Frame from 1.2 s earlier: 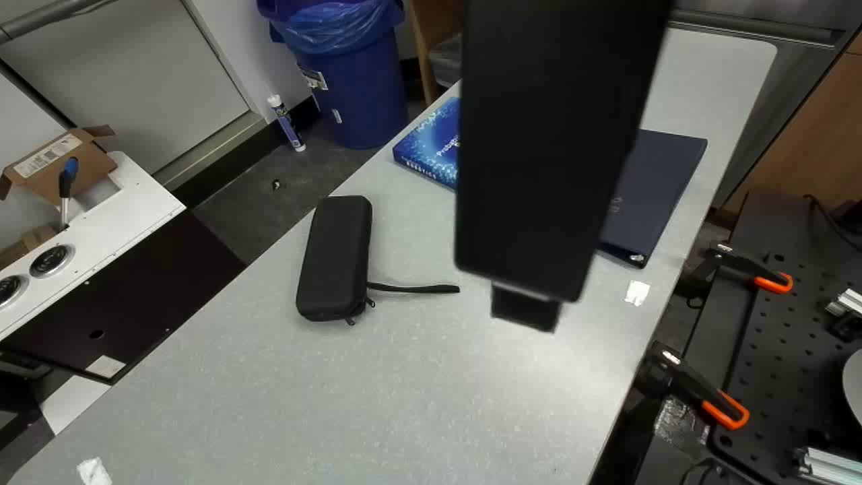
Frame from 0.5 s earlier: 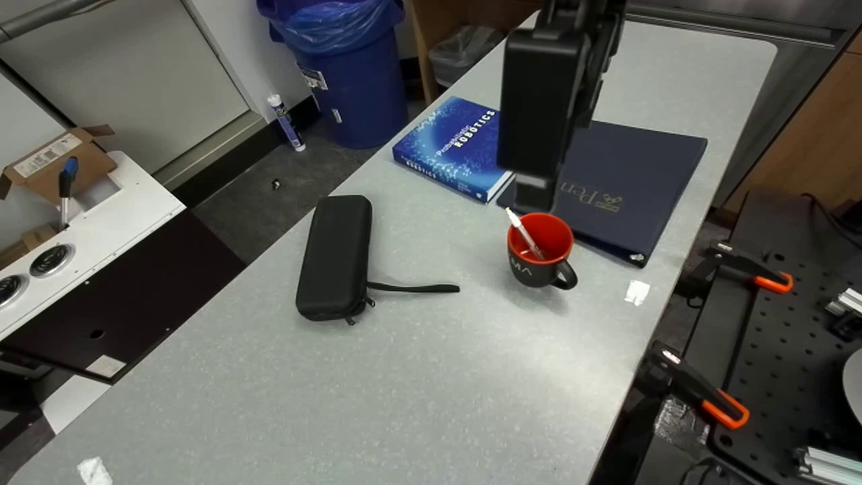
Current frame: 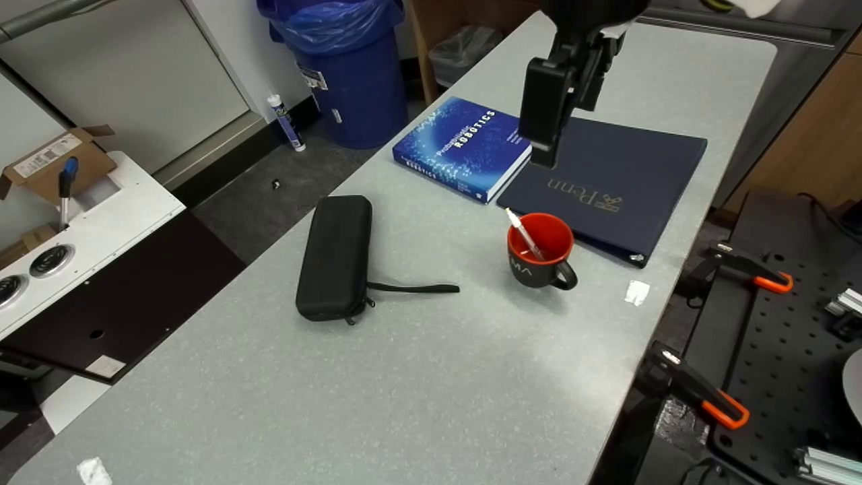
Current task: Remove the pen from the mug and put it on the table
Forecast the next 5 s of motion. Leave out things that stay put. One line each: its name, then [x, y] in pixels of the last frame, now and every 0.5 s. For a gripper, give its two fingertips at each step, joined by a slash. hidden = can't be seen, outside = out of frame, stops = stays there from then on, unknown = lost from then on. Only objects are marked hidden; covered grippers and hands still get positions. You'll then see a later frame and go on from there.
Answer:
white pen: [528, 238] [528, 238] [528, 238] [528, 238] [528, 238] [528, 240] [529, 220] [530, 200] [522, 235] [506, 304] [499, 311]
gripper: [582, 110]/[544, 161] [583, 122]/[544, 172] [574, 151]/[533, 195] [550, 183]/[512, 224] [526, 196]/[495, 230] [512, 212]/[501, 223] [512, 212]/[510, 215] [523, 158]/[521, 161] [489, 181]/[486, 184] [479, 278]/[477, 281] [464, 281]/[462, 283]

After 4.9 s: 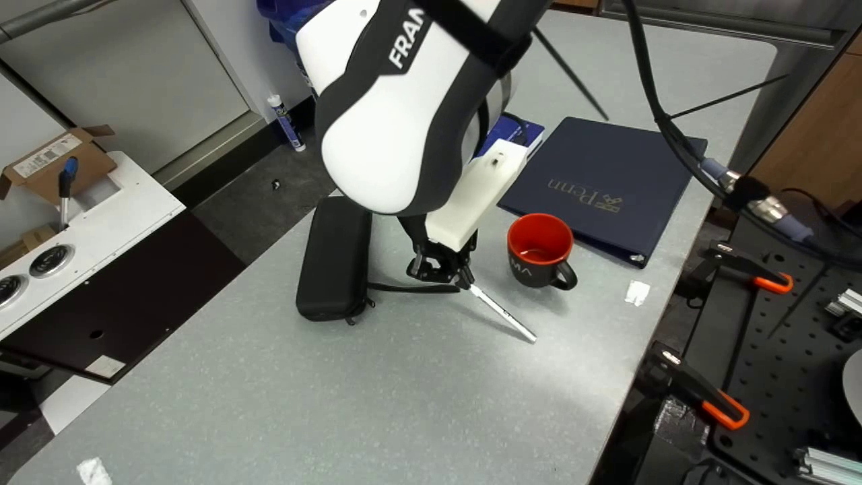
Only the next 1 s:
gripper: [465, 282]/[463, 284] [463, 277]/[453, 292] [464, 260]/[435, 300]

